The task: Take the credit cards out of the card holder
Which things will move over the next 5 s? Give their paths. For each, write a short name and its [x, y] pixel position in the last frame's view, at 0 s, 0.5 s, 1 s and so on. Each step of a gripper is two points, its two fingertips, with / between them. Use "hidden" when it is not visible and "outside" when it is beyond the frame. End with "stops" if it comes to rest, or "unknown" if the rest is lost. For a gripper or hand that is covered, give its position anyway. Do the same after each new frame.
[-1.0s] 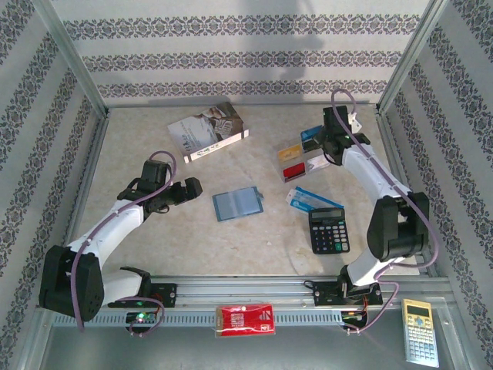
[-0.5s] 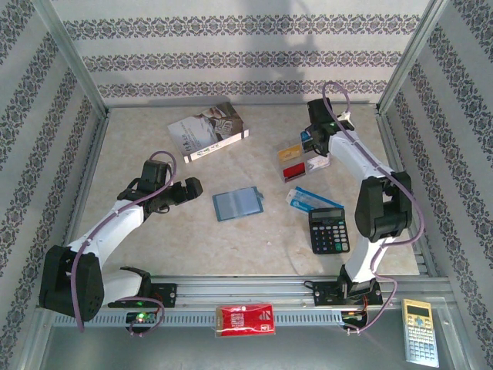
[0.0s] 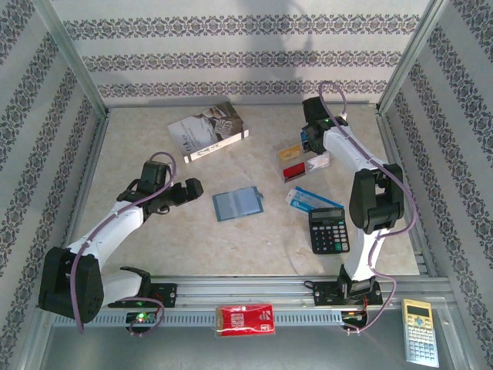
robot's left gripper: [177, 198]/[200, 190] [177, 198]/[200, 189] [177, 198]/[200, 190] [177, 198]/[199, 189] [170, 202]/[192, 191] [166, 201]/[188, 189] [166, 202]/[187, 190] [166, 202]/[188, 190] [161, 185]/[184, 173] [129, 171]/[157, 159] [115, 187]/[143, 178]
robot's right gripper: [319, 139]/[320, 139] [317, 142]/[317, 142] [313, 136]/[316, 140] [306, 131]/[315, 139] [240, 179]/[257, 176] [222, 208]/[240, 200] [223, 211]/[240, 203] [232, 205]/[242, 203] [232, 183]/[250, 183] [301, 151]/[331, 156] [340, 170]/[368, 178]

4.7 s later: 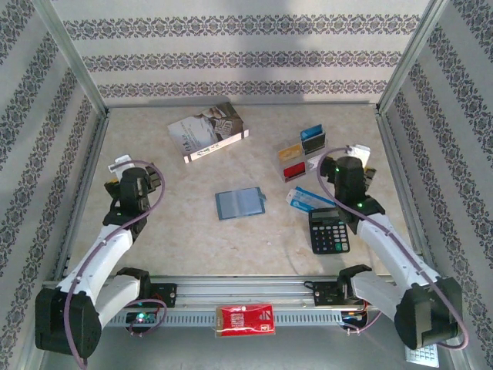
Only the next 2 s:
robot's left gripper: [117, 179]/[146, 167] [120, 183]/[148, 176] [133, 178]/[161, 177] [144, 178]/[170, 178] [145, 172]/[171, 172]
robot's right gripper: [331, 158]/[360, 166] [333, 175]/[360, 181] [321, 171]/[348, 172] [323, 169]/[349, 171] [326, 167]/[352, 171]

